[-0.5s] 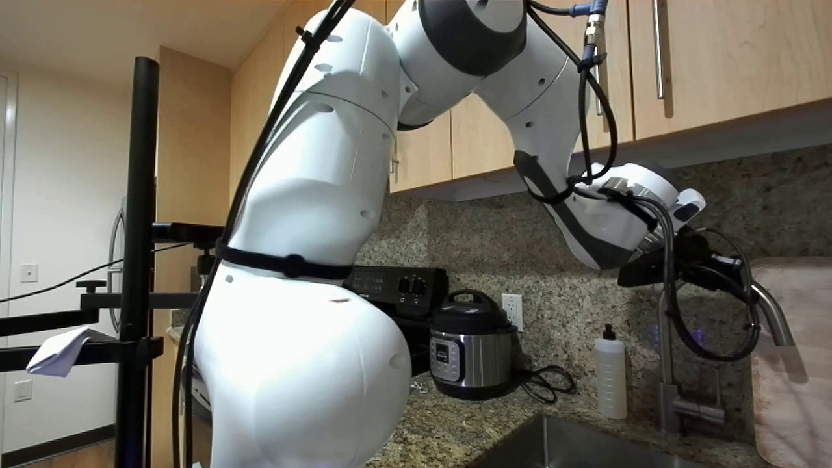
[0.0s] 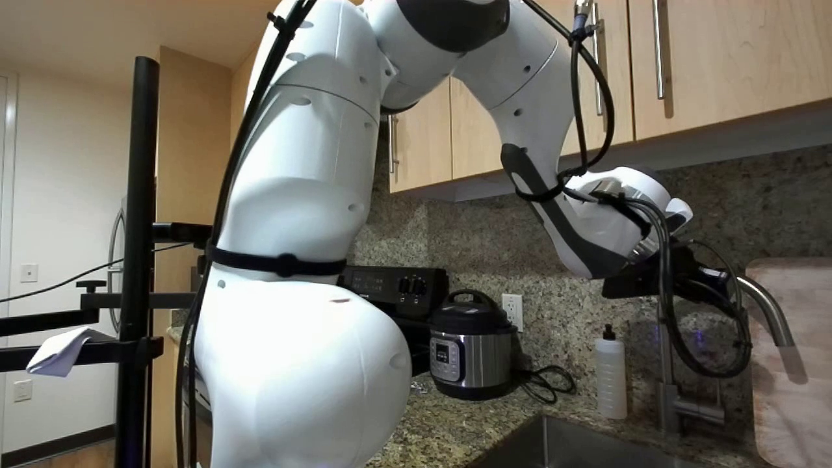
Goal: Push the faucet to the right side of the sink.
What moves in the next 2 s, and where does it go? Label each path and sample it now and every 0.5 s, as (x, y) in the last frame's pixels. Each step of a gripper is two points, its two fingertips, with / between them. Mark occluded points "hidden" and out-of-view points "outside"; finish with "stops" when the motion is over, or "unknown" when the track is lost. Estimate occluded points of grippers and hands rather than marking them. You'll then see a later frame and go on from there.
gripper: (739, 313)/(739, 313) (683, 325)/(683, 325) (644, 320)/(643, 320) (616, 302)/(614, 302) (617, 300)/(597, 302)

